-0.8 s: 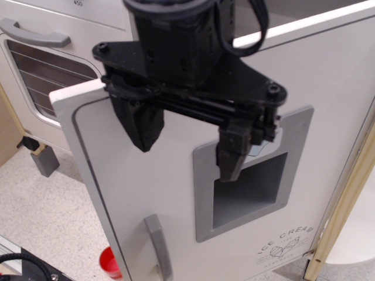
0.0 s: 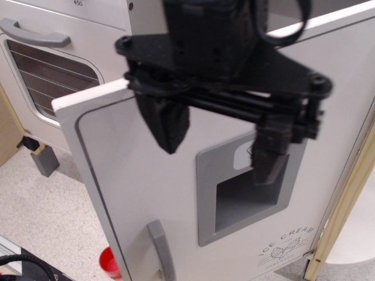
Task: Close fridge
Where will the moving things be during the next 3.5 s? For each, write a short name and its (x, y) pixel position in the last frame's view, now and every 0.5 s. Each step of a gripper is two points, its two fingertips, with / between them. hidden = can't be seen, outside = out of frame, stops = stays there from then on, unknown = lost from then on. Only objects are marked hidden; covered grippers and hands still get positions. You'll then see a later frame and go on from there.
white toy fridge door: (229, 167) (227, 164) (225, 161) (218, 145) (218, 124) (237, 109) (247, 104) (247, 104)
black robot gripper: (171, 153)/(264, 184) (182, 153)/(269, 179) (192, 153)/(273, 174) (203, 125)/(277, 138) (215, 85)/(282, 89) (224, 63)/(286, 64) (215, 72)/(272, 73) (203, 69)/(261, 70)

